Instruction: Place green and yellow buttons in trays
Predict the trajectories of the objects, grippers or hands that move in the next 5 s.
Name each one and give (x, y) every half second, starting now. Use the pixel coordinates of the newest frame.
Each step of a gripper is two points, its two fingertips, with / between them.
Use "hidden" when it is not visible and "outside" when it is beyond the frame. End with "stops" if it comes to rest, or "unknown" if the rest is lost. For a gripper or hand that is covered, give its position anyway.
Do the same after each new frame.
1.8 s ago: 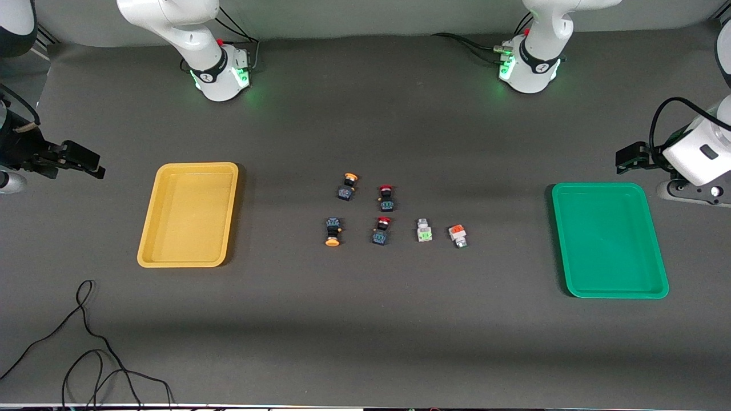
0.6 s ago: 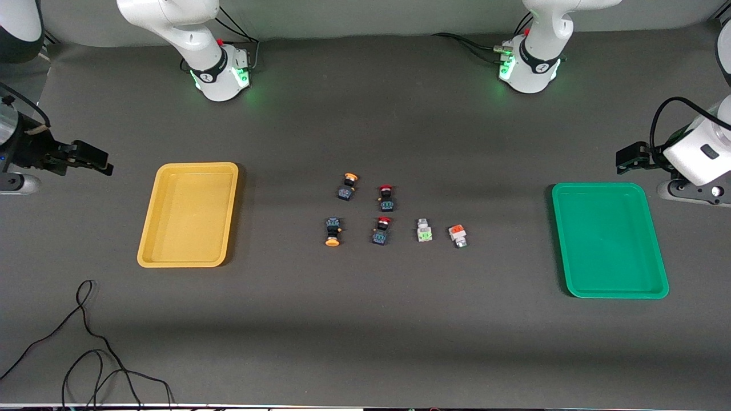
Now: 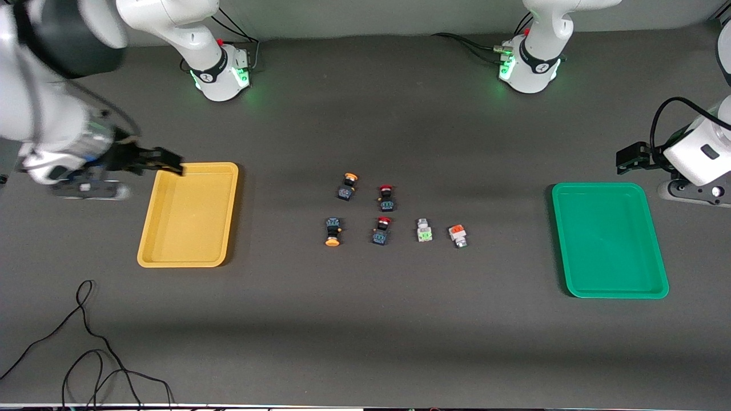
black button with yellow cap: (347, 186) (347, 186) (347, 186) (347, 186) (347, 186) (347, 186) (322, 188) (288, 191) (223, 201) (149, 213) (144, 218)
robot's right gripper: (144, 171)/(182, 172) (275, 146)/(309, 155) (319, 140)/(351, 149) (326, 172)/(355, 180) (329, 187)/(356, 193) (332, 193)/(352, 198) (340, 196)/(352, 199) (321, 188)/(335, 192) (215, 217)/(231, 217) (123, 225)/(139, 223) (145, 230)/(158, 228)

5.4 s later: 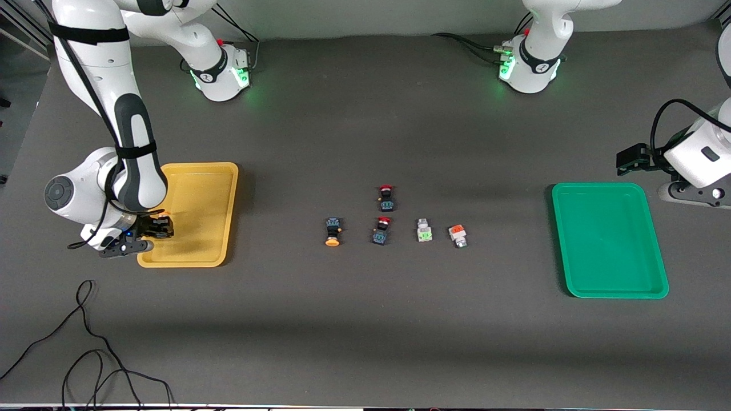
black button with yellow cap: (332, 232) (332, 232) (332, 232) (332, 232) (332, 232) (332, 232) (332, 232) (327, 231) (322, 231) (305, 229) (221, 220)
robot's left gripper: (621, 171)/(671, 177) (621, 171)/(671, 177) (621, 171)/(671, 177) (621, 171)/(671, 177) (621, 172)/(671, 177) (618, 173)/(667, 177) (554, 192)/(597, 193) (481, 222)/(518, 218) (469, 232)/(501, 226) (453, 236)/(483, 229) (453, 233)/(470, 228)
robot's right gripper: (158, 235)/(170, 232) (148, 239)/(174, 234) (122, 243)/(153, 236) (91, 238)/(128, 230) (181, 224)/(220, 223) (278, 209)/(316, 213) (301, 234)/(333, 235) (317, 235)/(345, 235) (324, 239)/(335, 239) (306, 232)/(318, 232) (230, 223)/(243, 222)

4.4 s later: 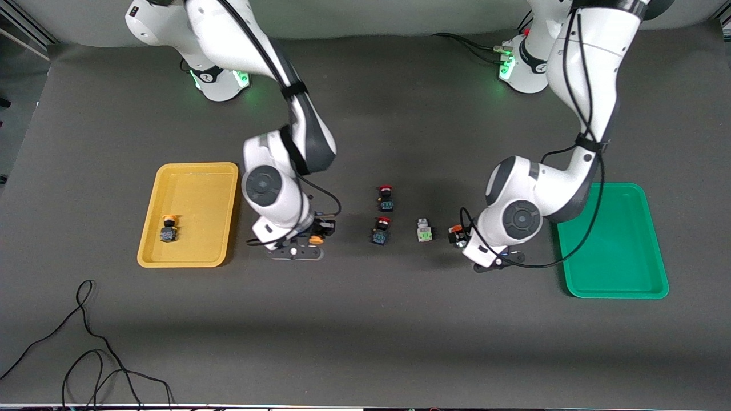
black button with yellow cap: (319, 231) (235, 222) (172, 215) (192, 217) (206, 222) stops
white and orange button: (458, 235) (458, 235) (460, 234) (469, 229) (569, 230) (625, 239) stops
robot's left gripper: (457, 237)/(487, 230) (452, 233)/(473, 227) (456, 233)/(468, 230) (464, 229)/(477, 226) (563, 224)/(578, 224) (623, 233)/(638, 235) (624, 238)/(638, 240) (619, 236)/(650, 240) (586, 226)/(618, 229) (480, 230)/(514, 225) (418, 234)/(448, 226)
robot's right gripper: (311, 236)/(322, 236) (248, 221)/(261, 220) (156, 224)/(168, 221) (186, 225)/(197, 223) (201, 228)/(211, 226) (189, 232)/(217, 224) (157, 225)/(191, 213) (127, 211)/(166, 197) (116, 197)/(160, 186) (111, 186)/(155, 179) (85, 174)/(126, 168)

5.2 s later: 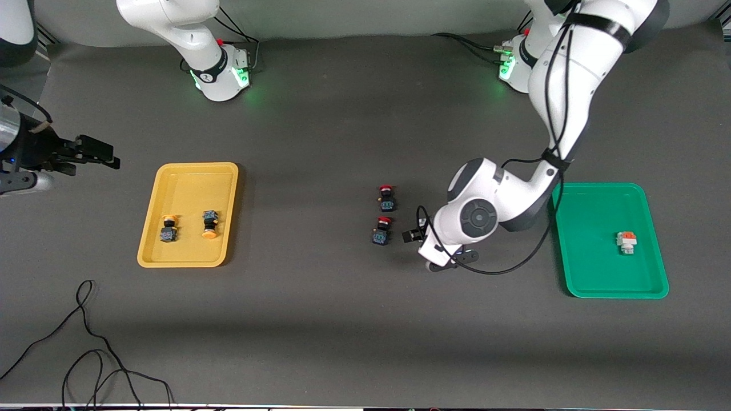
white and green button: (424, 231) hidden hidden (442, 231) (527, 215) (599, 230) (596, 235) (587, 239) stops
robot's left gripper: (410, 236)/(440, 228) (414, 237)/(443, 231) (420, 236)/(434, 232) (434, 236)/(447, 232) (521, 222)/(538, 219) (599, 236)/(615, 237) (579, 242)/(593, 243) (579, 239)/(608, 241) (614, 206)/(657, 208) (638, 176)/(687, 179) (622, 174)/(670, 178)
robot's right gripper: (76, 171)/(117, 165) (64, 167)/(106, 165) (61, 171)/(103, 169) (61, 172)/(103, 169) (61, 173)/(103, 171) stops

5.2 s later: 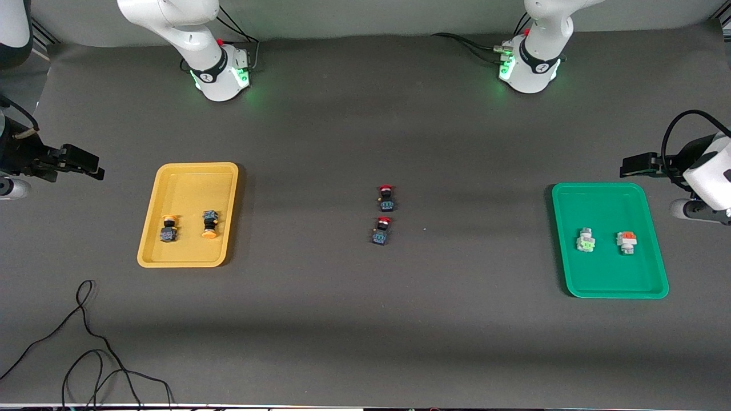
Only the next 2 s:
robot's left gripper: (624, 173)/(671, 177) (613, 168)/(661, 174) (611, 165)/(663, 170) (605, 165)/(656, 169) (602, 170)/(651, 174)

